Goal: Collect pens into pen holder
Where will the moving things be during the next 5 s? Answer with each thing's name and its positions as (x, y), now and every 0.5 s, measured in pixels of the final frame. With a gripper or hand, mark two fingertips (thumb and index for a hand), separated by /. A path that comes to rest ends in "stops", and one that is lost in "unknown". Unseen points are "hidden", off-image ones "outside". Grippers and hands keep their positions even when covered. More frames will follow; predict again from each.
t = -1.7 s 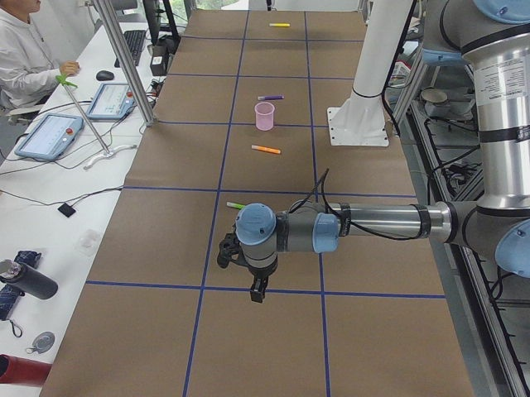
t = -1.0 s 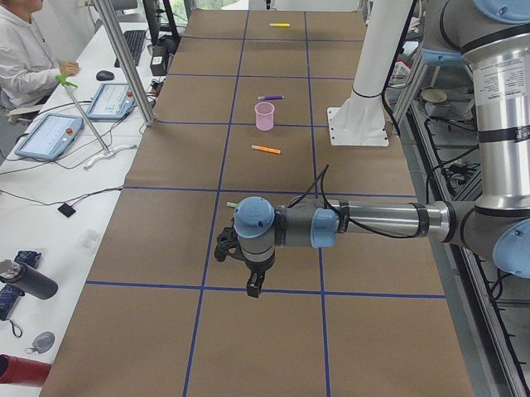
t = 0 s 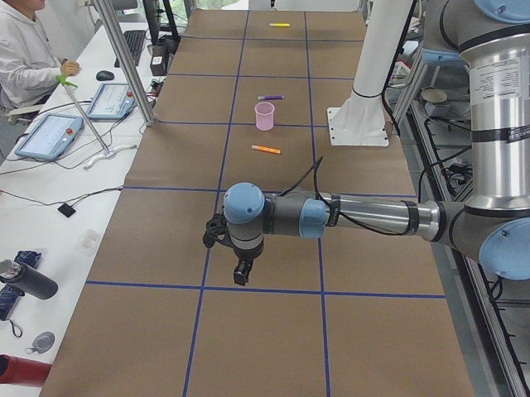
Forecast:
yellow pen: (280, 25) (280, 25) (280, 25) (280, 25) (280, 25) (280, 25) (279, 25) (275, 23) (263, 21) (246, 21) (246, 43)
human hand on the left: (75, 62)/(80, 66) (75, 62)/(80, 66) (75, 62)/(80, 66) (76, 59)/(81, 63) (76, 56)/(81, 60) (77, 54)/(82, 57) (95, 64)/(101, 68) (106, 68)/(113, 73) (106, 65)/(113, 68) (109, 68)/(116, 73) (110, 69)/(117, 74)
robot's left gripper: (245, 279)/(256, 251) (244, 279)/(255, 251) (244, 278)/(255, 251) (243, 278)/(255, 250) (244, 278)/(255, 251) (243, 278)/(255, 250) (243, 276)/(254, 248) (242, 275)/(254, 248) (238, 271)/(251, 245) (207, 244)/(227, 222) (199, 227)/(218, 206)
robot's right gripper: (272, 9)/(271, 1) (273, 17)/(275, 10) (273, 21)/(274, 15) (272, 24)/(273, 18) (272, 25)/(272, 20) (273, 27)/(274, 23) (274, 27)/(274, 24) (270, 26)/(270, 24) (253, 18)/(253, 17) (239, 20)/(239, 18) (238, 32)/(237, 32)

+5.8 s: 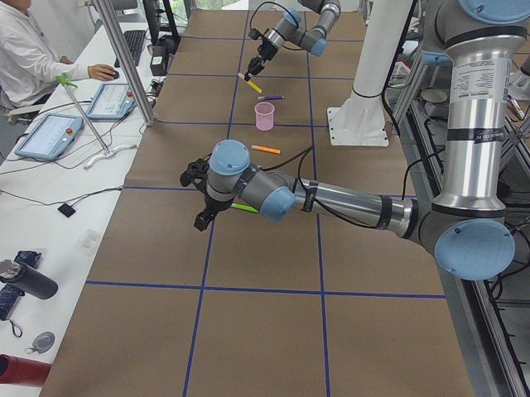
yellow pen: (250, 83) (256, 97) (263, 110) stops
green pen: (243, 207) (243, 207) (243, 207) (243, 207) (243, 207) (243, 207) (243, 207) (243, 207) (242, 196) (240, 183) (238, 170)
human hand on the left: (111, 69)/(118, 74) (111, 69)/(118, 74) (111, 69)/(118, 74) (111, 69)/(118, 74) (109, 68)/(116, 72) (107, 66)/(113, 71) (105, 64)/(110, 69) (75, 52)/(80, 56) (70, 52)/(75, 56) (70, 56)/(75, 59) (70, 59)/(76, 61)
robot's left gripper: (204, 226)/(223, 206) (204, 227)/(223, 206) (201, 226)/(220, 206) (209, 216)/(224, 196) (220, 211)/(232, 192) (223, 214)/(233, 197) (227, 213)/(237, 199) (233, 209)/(238, 201) (233, 208)/(237, 202) (234, 205)/(236, 202) (230, 175)/(233, 172)
robot's right gripper: (244, 81)/(244, 80) (249, 93)/(249, 92) (255, 97)/(253, 93) (249, 90)/(246, 85) (231, 73)/(231, 68) (226, 43)/(223, 39) (229, 31)/(225, 26) stops

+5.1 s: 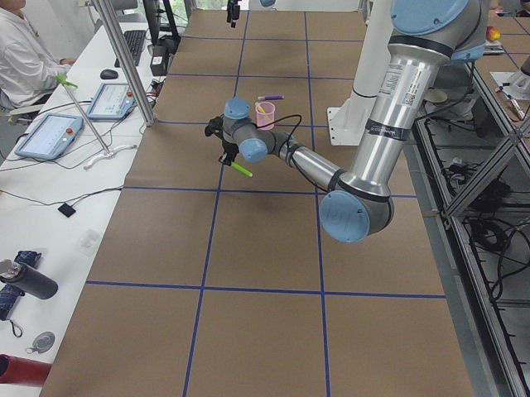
green pen: (238, 167) (247, 139) (257, 111) (261, 108) (263, 112) stops
robot's left gripper: (229, 162)/(231, 159) (230, 115)/(233, 112) (246, 93)/(248, 90) (256, 94)/(258, 92) (256, 91)/(258, 89) (251, 94)/(265, 81) (248, 101)/(261, 88) (232, 117)/(245, 103) (216, 137)/(232, 124) (217, 136)/(233, 124) (220, 134)/(237, 122)
robot's right gripper: (232, 28)/(228, 24) (233, 29)/(229, 24) (234, 29)/(229, 24) (233, 28)/(229, 24) (233, 29)/(229, 24) (233, 29)/(229, 24) (233, 29)/(230, 25) (235, 38)/(234, 33) (243, 61)/(244, 54) (259, 84)/(258, 76) (268, 97)/(266, 88)

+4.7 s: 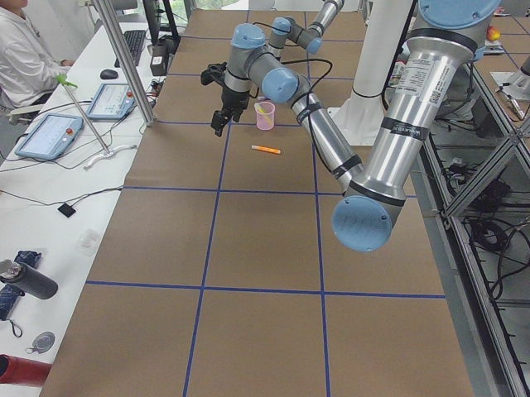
human hand on the left: (69, 60)/(75, 63) (63, 63)/(69, 67) (57, 66)/(64, 70) (54, 71)/(61, 76) (51, 76)/(58, 81) (54, 75)/(61, 79) (62, 68)/(68, 71) (64, 65)/(71, 68) (64, 65)/(70, 68) (63, 65)/(70, 69) (54, 73)/(61, 77)
robot's left gripper: (218, 135)/(234, 122) (221, 135)/(238, 122) (222, 137)/(238, 124) (223, 139)/(239, 126) (223, 140)/(239, 127) (222, 143)/(238, 130) (219, 147)/(235, 134) (219, 149)/(234, 135) (218, 149)/(234, 136) (224, 149)/(239, 135) (235, 150)/(247, 135)
robot's right gripper: (264, 90)/(262, 81) (269, 100)/(266, 91) (268, 101)/(267, 97) (266, 100)/(266, 98) (259, 95)/(258, 93) (244, 84)/(245, 82) (246, 84)/(247, 83) (252, 89)/(253, 88) (252, 94)/(254, 92) (250, 89)/(254, 84) (240, 75)/(245, 68)

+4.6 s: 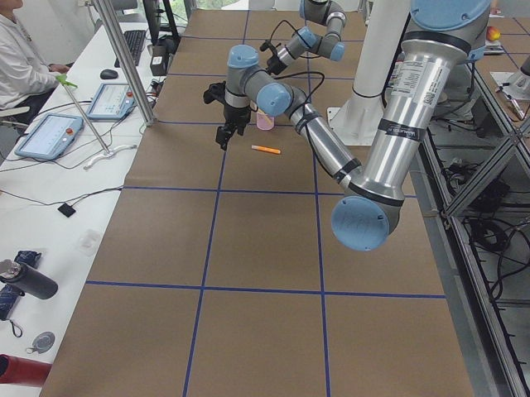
orange pen: (266, 149) (266, 149) (266, 149) (266, 149) (266, 149) (266, 149) (266, 149) (266, 149) (265, 138) (264, 119) (263, 110)
human hand on the left: (63, 65)/(70, 69) (53, 74)/(60, 78) (44, 83)/(51, 87) (48, 81)/(54, 85) (52, 79)/(57, 83) (60, 66)/(67, 70) (62, 65)/(68, 69) (64, 64)/(70, 68) (61, 68)/(66, 72) (53, 77)/(59, 81) (45, 81)/(52, 85)
human hand on the right: outside outside (34, 74)/(42, 79) (42, 72)/(48, 77) (49, 70)/(55, 75) outside outside outside outside (46, 70)/(54, 74) (38, 73)/(45, 78)
robot's left gripper: (225, 149)/(240, 135) (236, 151)/(248, 136) (245, 150)/(253, 136) (253, 151)/(260, 138) (254, 150)/(259, 140) (254, 151)/(258, 144) (256, 151)/(259, 145) (258, 151)/(261, 146) (259, 149)/(260, 146) (256, 123)/(257, 121) (251, 93)/(253, 90)
robot's right gripper: (249, 88)/(253, 83) (239, 72)/(244, 65) (236, 49)/(238, 42) (238, 34)/(238, 28) (239, 30)/(239, 24) stops

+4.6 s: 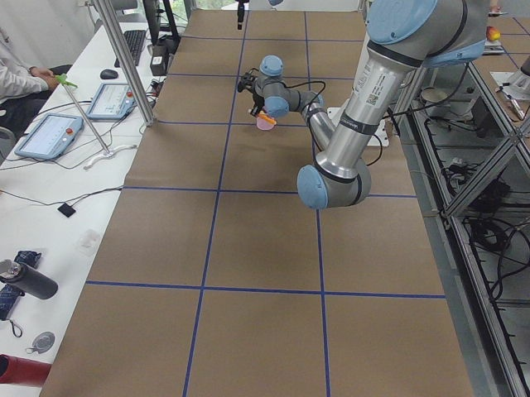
orange pen: (263, 117) (263, 109) (262, 102) (263, 101) (264, 107) (266, 113) stops
human hand on the left: (52, 78)/(58, 82) (45, 82)/(51, 86) (37, 86)/(43, 90) (39, 83)/(46, 87) (50, 75)/(57, 79) (62, 67)/(68, 70) outside outside outside (65, 65)/(72, 67) (65, 65)/(72, 67)
human hand on the right: (46, 70)/(54, 74) (37, 74)/(44, 78) (27, 77)/(35, 82) outside outside outside outside outside outside outside outside
robot's left gripper: (255, 118)/(257, 116) (249, 91)/(252, 89) (249, 88)/(252, 85) (254, 89)/(256, 87) (252, 91)/(259, 83) (246, 104)/(256, 92) (230, 136)/(242, 121) (211, 177)/(227, 161) (212, 229)/(226, 207) (229, 275)/(238, 247) (246, 288)/(253, 258)
robot's right gripper: (239, 30)/(238, 24) (238, 29)/(238, 23) (238, 29)/(238, 23) (238, 29)/(238, 23) (237, 28)/(237, 22) (236, 24)/(236, 18) (237, 15)/(235, 8) (250, 6)/outside (268, 6)/outside stops

